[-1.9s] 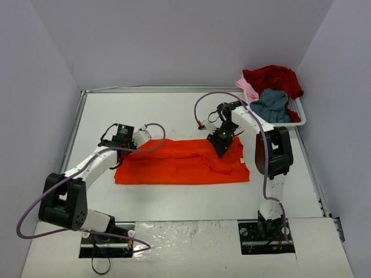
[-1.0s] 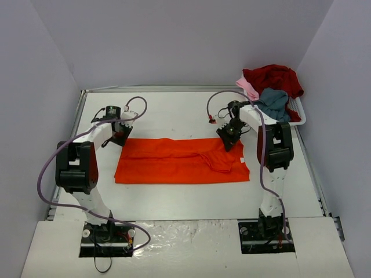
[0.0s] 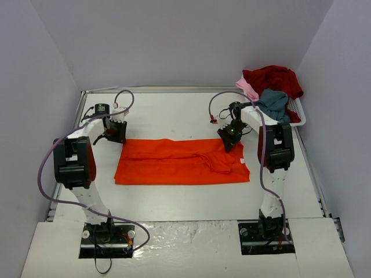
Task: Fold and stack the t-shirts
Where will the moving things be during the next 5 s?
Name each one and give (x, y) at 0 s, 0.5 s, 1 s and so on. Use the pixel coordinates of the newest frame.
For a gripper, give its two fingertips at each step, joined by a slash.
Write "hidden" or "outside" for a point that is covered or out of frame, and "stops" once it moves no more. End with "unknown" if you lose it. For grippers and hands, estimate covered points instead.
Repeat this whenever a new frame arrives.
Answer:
robot's left gripper: (123, 144)/(125, 144) (124, 145)/(127, 145) (127, 143)/(127, 143) (125, 143)/(125, 143) (121, 141)/(121, 141) (121, 142)/(123, 142) (114, 135)/(115, 135) (103, 133)/(106, 134) (102, 142)/(106, 143) (99, 147)/(105, 149) (97, 149)/(104, 150)
robot's right gripper: (226, 152)/(226, 152) (226, 153)/(226, 153) (226, 153)/(226, 153) (226, 153)/(226, 153) (226, 153)/(226, 153) (226, 153)/(226, 153) (226, 153)/(226, 152) (220, 156)/(222, 154) (217, 156)/(217, 155) (209, 163)/(209, 162) (205, 170)/(205, 169)

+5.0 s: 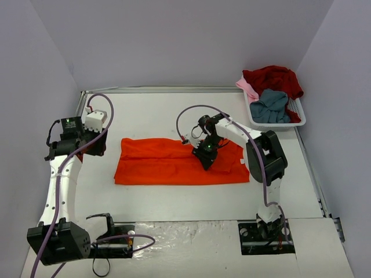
robot's left gripper: (97, 149)/(104, 150) (98, 148)/(105, 150) (97, 148)/(104, 150) (97, 148)/(105, 150) (97, 148)/(104, 150) (98, 149)/(105, 150) (97, 149)/(105, 150) (97, 149)/(105, 150) (106, 146)/(107, 146) (131, 148)/(131, 148) (138, 154)/(138, 154)
robot's right gripper: (205, 170)/(205, 169) (204, 169)/(205, 168) (205, 169)/(205, 167) (205, 167)/(206, 165) (207, 163)/(208, 161) (208, 163)/(209, 161) (210, 169)/(211, 168) (210, 172)/(211, 170) (215, 164)/(215, 163) (230, 169)/(230, 169) (232, 173)/(232, 173)

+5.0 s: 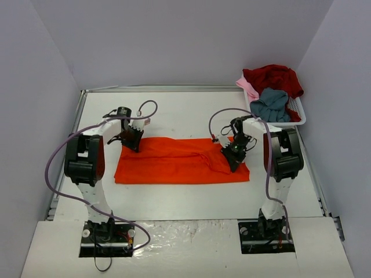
orange t-shirt: (181, 161) (180, 160) (175, 154) (169, 149) (165, 148) (161, 146) (161, 145) (161, 145) (161, 145) (161, 145) (164, 142)
robot's left gripper: (138, 154)/(138, 154) (138, 154)/(138, 154) (137, 165)/(137, 165) (146, 170)/(146, 170) (146, 158)/(146, 158) (119, 136)/(119, 136) (103, 135)/(103, 135) (92, 140)/(92, 140) (87, 146)/(87, 146) stops
robot's right gripper: (232, 173)/(232, 173) (231, 170)/(231, 170) (220, 139)/(220, 139) (204, 120)/(204, 120) (194, 113)/(194, 112) (185, 107)/(185, 107) (188, 94)/(188, 94) (182, 106)/(182, 106) (175, 154)/(175, 154) (169, 165)/(169, 165) (175, 158)/(175, 158)

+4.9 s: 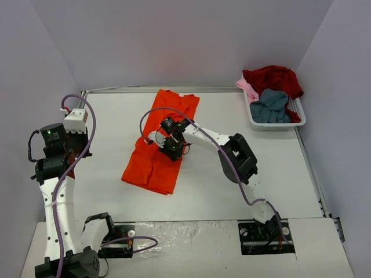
orange t-shirt: (162, 143) (171, 137) stops
robot's left gripper: (89, 147)/(89, 147) (92, 147)/(92, 147) (95, 146)/(95, 146) (103, 143)/(111, 145) (125, 166)/(130, 172) (131, 175)/(134, 182) (144, 175)/(146, 183) (147, 175)/(148, 183) (148, 177)/(149, 184) (150, 181)/(150, 181) (151, 181)/(151, 181)
robot's right gripper: (173, 161)/(173, 161) (186, 146)/(186, 146) (186, 145)/(186, 145) (189, 150)/(191, 146) (215, 156)/(217, 151) (234, 157)/(238, 153) (233, 159)/(237, 155) (232, 159)/(237, 155) (232, 160)/(237, 156) (230, 162)/(234, 157) (220, 163)/(223, 155)

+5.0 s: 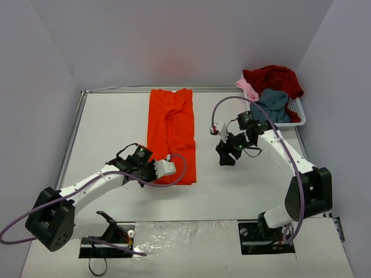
orange t-shirt: (171, 138) (171, 138) (170, 138) (170, 138) (171, 138) (172, 138) (173, 143) (174, 147) (174, 148) (174, 146) (174, 141)
robot's left gripper: (151, 181)/(151, 181) (152, 176)/(152, 176) (150, 176)/(150, 176) (150, 177)/(150, 177) (149, 177)/(149, 177) (149, 176)/(149, 176) (148, 184)/(148, 184) (146, 193)/(146, 193) (146, 192)/(146, 192) (148, 182)/(148, 182) (148, 173)/(148, 173)
robot's right gripper: (220, 163)/(223, 155) (209, 172)/(211, 162) (197, 176)/(197, 166) (189, 186)/(188, 176) (185, 184)/(184, 181) (190, 184)/(190, 184) (193, 189)/(193, 189) (195, 193)/(195, 193) (196, 191)/(196, 191) (195, 184)/(195, 184) (195, 171)/(195, 171)

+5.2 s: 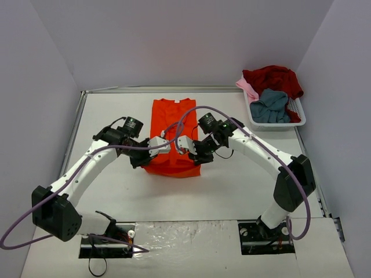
orange t-shirt: (173, 140) (173, 137) (173, 136) (174, 133) stops
robot's left gripper: (147, 167)/(147, 167) (148, 155)/(148, 155) (149, 144)/(149, 144) (153, 137)/(153, 137) (154, 135)/(154, 135) (153, 129)/(154, 130) (144, 119)/(146, 121) (142, 153)/(143, 156) (147, 147)/(148, 149) (147, 148)/(149, 150) (149, 153)/(150, 155)
robot's right gripper: (195, 164)/(195, 164) (195, 151)/(195, 151) (196, 141)/(196, 141) (195, 134)/(195, 134) (194, 131)/(194, 131) (193, 130)/(194, 123) (196, 118)/(198, 109) (203, 146)/(204, 138) (196, 131)/(196, 131) (181, 117)/(181, 117) (165, 132)/(166, 132)

